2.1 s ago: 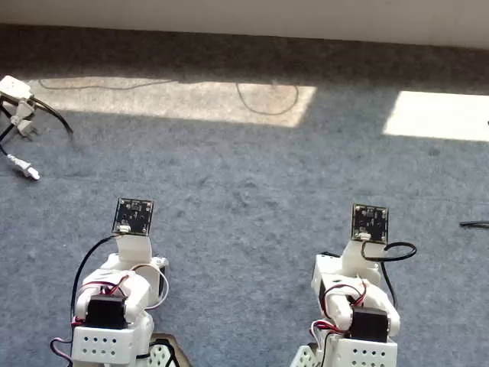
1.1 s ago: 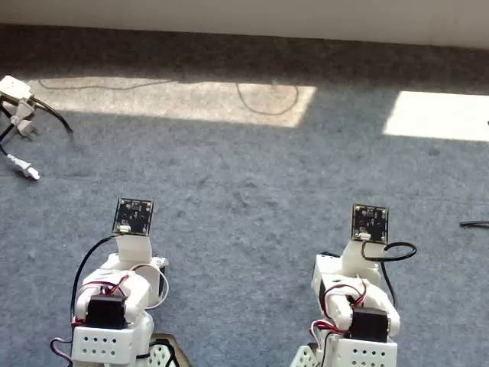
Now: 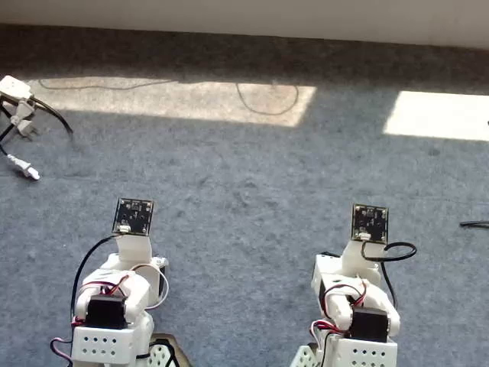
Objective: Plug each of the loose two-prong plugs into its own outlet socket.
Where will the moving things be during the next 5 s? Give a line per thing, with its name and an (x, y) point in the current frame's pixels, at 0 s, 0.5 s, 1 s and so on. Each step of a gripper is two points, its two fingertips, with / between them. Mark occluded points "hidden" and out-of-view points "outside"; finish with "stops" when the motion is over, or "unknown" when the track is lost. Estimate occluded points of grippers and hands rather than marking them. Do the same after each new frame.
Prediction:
black cord: (474, 224) (474, 224) (474, 224) (474, 224) (474, 224) (474, 224) (474, 224) (474, 224) (474, 224) (474, 221) (473, 207)
right gripper: (327, 255)/(334, 256) (327, 255)/(334, 256) (342, 236)/(349, 238) (366, 206)/(373, 207) (383, 186)/(390, 187) outside outside outside outside outside outside

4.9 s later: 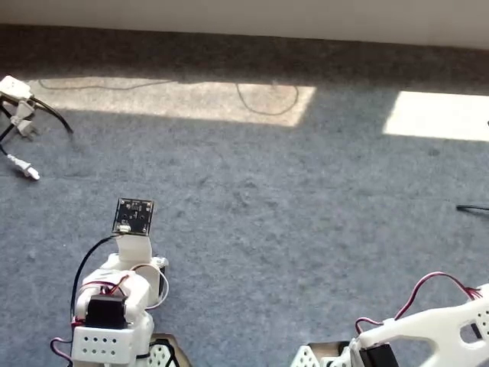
black cord: (473, 207) (473, 208) (478, 196) (479, 189) (470, 200) (467, 204) (467, 201) hidden (459, 235) (458, 237) (455, 237)

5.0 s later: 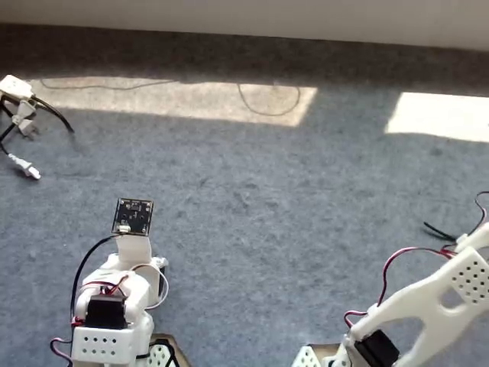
white outlet socket with black cord: hidden (447, 154) (315, 158) (240, 198) (233, 215) (231, 222) stops
left gripper: (144, 264)/(151, 265) (144, 264)/(151, 265) (144, 264)/(151, 265) (144, 264)/(151, 265) (144, 264)/(151, 265) (144, 264)/(151, 265) (144, 264)/(151, 265) (142, 256)/(150, 257) (86, 184)/(96, 178) (16, 98)/(29, 83) outside
right gripper: outside outside (317, 137)/(336, 162) (245, 166)/(264, 179) (247, 152)/(264, 160) (347, 111)/(356, 114) (361, 183)/(368, 185) (329, 229)/(334, 230) (320, 232)/(325, 234) (318, 229)/(324, 230) (318, 228)/(323, 229)

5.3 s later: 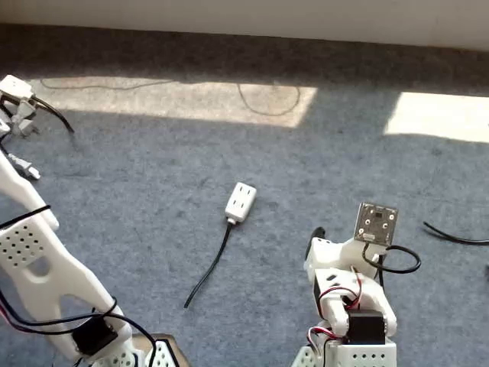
white two-prong plug with black cord: (18, 163) hidden hidden hidden hidden hidden hidden hidden (42, 75) (154, 69) (313, 106)
left gripper: outside outside outside (14, 173)/(28, 157) (17, 144)/(27, 132) (35, 77)/(48, 65) (53, 55)/(65, 38) (61, 72)/(72, 49) (70, 90)/(80, 59) (181, 91)/(193, 66) (327, 137)/(346, 120)
right gripper: (318, 228)/(323, 229) (318, 228)/(323, 229) (318, 228)/(323, 229) (318, 228)/(323, 229) (318, 228)/(323, 229) (318, 228)/(323, 229) (330, 219)/(341, 220) (350, 204)/(371, 204) (370, 189)/(401, 188) (403, 249)/(417, 246) (412, 265)/(421, 261)

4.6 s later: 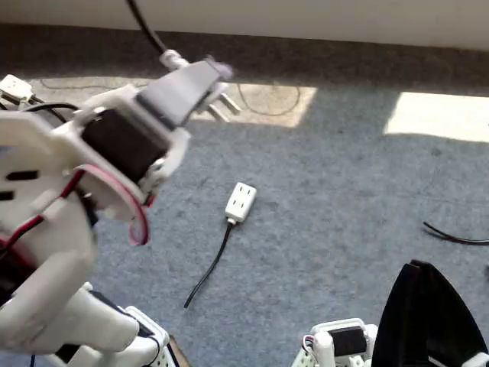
white two-prong plug with black cord: (182, 67) (345, 116) (351, 126) (356, 136) (307, 135) (305, 119) (312, 114) (317, 114) (318, 109) (321, 115) (329, 125)
left gripper: (208, 90)/(222, 67) (357, 148)/(377, 133) (366, 158)/(384, 143) (374, 168)/(391, 152) (337, 164)/(347, 148) (329, 144)/(341, 128) (335, 139)/(347, 123) (340, 138)/(353, 122) (343, 133)/(355, 116) (347, 140)/(358, 124) (355, 154)/(366, 138)
right gripper: (410, 265)/(419, 261) (413, 265)/(422, 261) (394, 229)/(403, 227) (376, 194)/(385, 192) (378, 168)/(386, 167) (386, 200)/(395, 199) (380, 196)/(388, 195) (371, 179)/(378, 178) (362, 182)/(370, 182) (359, 186)/(368, 185) (367, 158)/(375, 157)

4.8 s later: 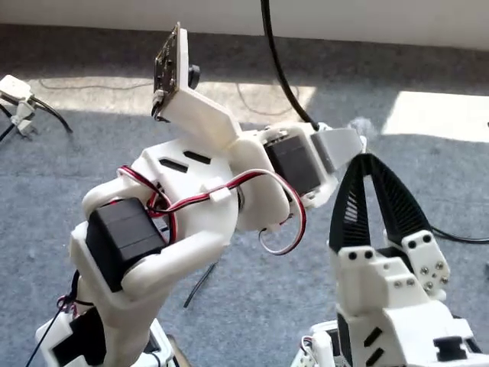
white two-prong plug with black cord: (325, 125) (336, 127) (348, 128) (337, 119) (332, 125) (328, 126) (324, 150) (313, 183) (264, 126) (215, 121) (201, 142)
left gripper: (348, 152)/(360, 137) (364, 156)/(376, 140) (380, 159)/(393, 143) (367, 144)/(377, 127) (361, 151)/(371, 135) (354, 152)/(365, 136) (357, 177)/(372, 164) (360, 210)/(383, 201) (302, 148)/(319, 138) (234, 150)/(245, 142) (219, 166)/(229, 158)
right gripper: (361, 154)/(368, 154) (377, 163)/(385, 162) (393, 171)/(402, 170) (404, 203)/(412, 201) (384, 158)/(391, 157) (388, 140)/(396, 140) (380, 125)/(387, 125) (379, 119)/(385, 119) (457, 148)/(463, 148) (408, 198)/(413, 198) (368, 216)/(374, 216)

